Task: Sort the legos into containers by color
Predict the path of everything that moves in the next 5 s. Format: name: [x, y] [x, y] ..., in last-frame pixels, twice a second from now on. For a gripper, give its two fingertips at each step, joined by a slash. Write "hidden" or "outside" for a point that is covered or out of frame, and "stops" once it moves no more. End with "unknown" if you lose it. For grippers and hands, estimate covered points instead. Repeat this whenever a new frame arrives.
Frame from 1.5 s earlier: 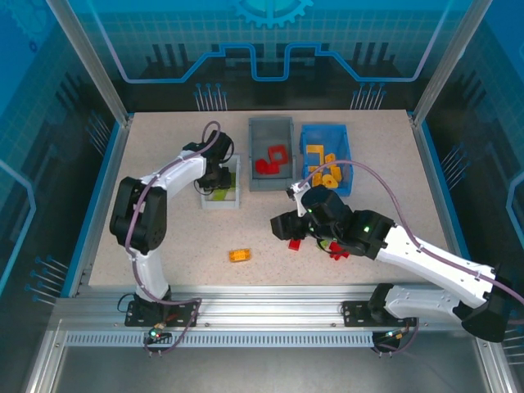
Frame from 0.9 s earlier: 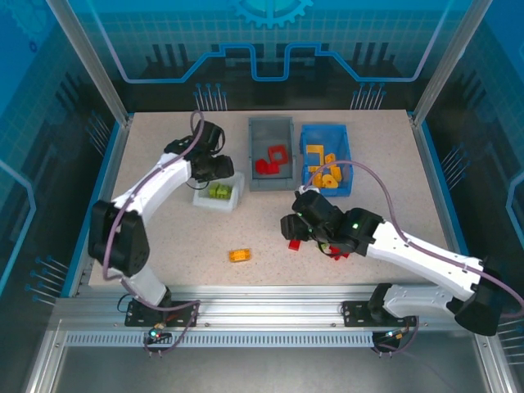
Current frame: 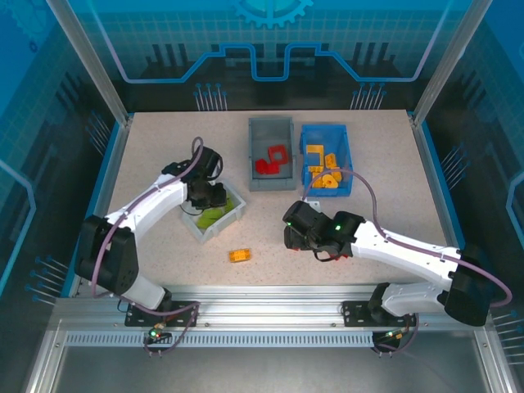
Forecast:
white plastic bin: [213, 210] [212, 203] [212, 196] stops
pile of green lego bricks: [215, 212] [214, 205] [214, 199] [214, 197] [214, 197] [214, 197] [214, 197] hidden [214, 197] stops
striped orange lego brick: [239, 255] [239, 255] [239, 255] [239, 255] [239, 255] hidden hidden hidden [325, 164] stops
robot's left gripper: [216, 203]/[221, 202] [221, 190]/[224, 190] [205, 173]/[209, 172] [204, 165]/[209, 163] [188, 197]/[197, 191] [188, 230]/[197, 224] [219, 224]/[227, 218] [274, 201]/[284, 200] [281, 202]/[292, 202] [278, 206]/[289, 206] [283, 231]/[299, 235]
robot's right gripper: [291, 236]/[308, 235] [291, 236]/[308, 235] [293, 237]/[310, 236] [263, 258]/[279, 243] [241, 269]/[249, 246] [238, 259]/[243, 248] [269, 214]/[276, 209] [325, 169]/[333, 170] [323, 154]/[335, 154] [315, 142]/[330, 142] [327, 202]/[346, 202]

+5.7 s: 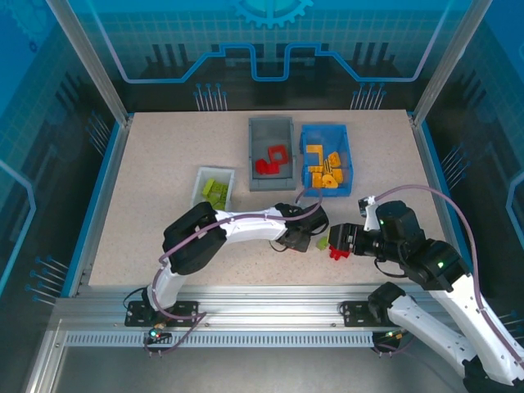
long red lego brick: [296, 239] hidden [278, 154] stops
robot's left gripper: [288, 239]/[300, 243] [280, 211]/[288, 212] [268, 151]/[276, 151] [265, 147]/[274, 146] [264, 145]/[275, 145] [272, 152]/[282, 152] [277, 228]/[288, 231] [270, 239]/[280, 241] [265, 236]/[275, 238] [238, 191]/[250, 190] [234, 180]/[246, 178]
robot's right gripper: [329, 233]/[345, 235] [327, 231]/[341, 232] [314, 220]/[329, 220] [314, 220]/[329, 220] [316, 221]/[331, 221] [335, 229]/[352, 231] [330, 255]/[347, 261] [327, 253]/[342, 260] [333, 253]/[341, 256] [302, 203]/[311, 203] [265, 159]/[273, 159]

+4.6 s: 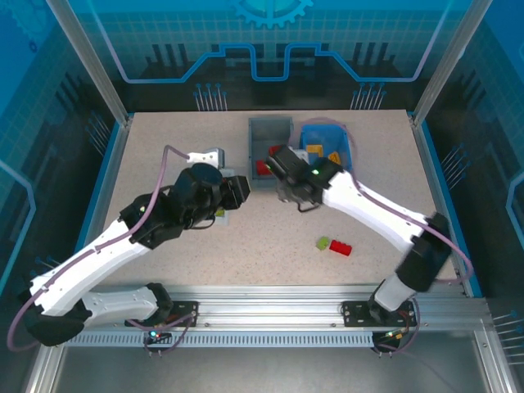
robot's left gripper: [234, 184]/[246, 183] [237, 179]/[249, 177] [266, 187]/[279, 187] [286, 222]/[300, 228] [310, 243]/[323, 255] [314, 241]/[325, 251] [309, 238]/[314, 242] [217, 196]/[225, 196] [201, 206]/[211, 205] [203, 200]/[217, 197] [240, 202]/[253, 203]
robot's right gripper: [288, 189]/[298, 189] [264, 155]/[271, 155] [258, 152]/[271, 153] [279, 127]/[292, 128] [348, 212]/[363, 214] [366, 229]/[381, 234] [364, 230]/[379, 235] [307, 231]/[322, 228] [280, 239]/[294, 234] [308, 233]/[326, 237] [334, 240]/[345, 261]

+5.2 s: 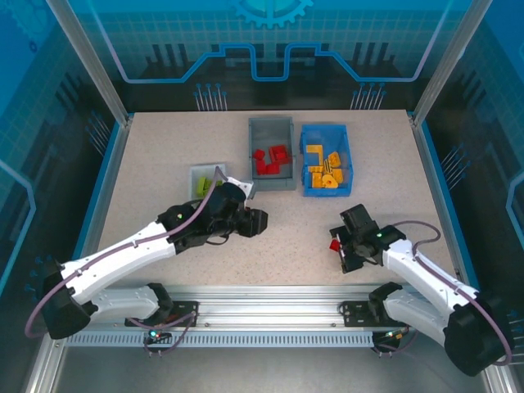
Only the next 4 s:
long red lego brick: [341, 248] [340, 248] [307, 203] [272, 170] [279, 170] [284, 169] stops
robot's left gripper: [252, 215]/[265, 218] [259, 222]/[272, 226] [227, 191]/[242, 191] [222, 176]/[236, 174] [224, 175]/[239, 173] [210, 176]/[225, 173] [165, 212]/[188, 193] [149, 206]/[177, 195] [162, 183]/[191, 179]
robot's right gripper: [334, 238]/[341, 261] [337, 241]/[339, 253] [301, 194]/[305, 196] [274, 162]/[278, 162] [275, 166]/[286, 164] [270, 150]/[283, 148] [346, 183]/[381, 189] [370, 204]/[399, 213] [352, 185]/[380, 187]

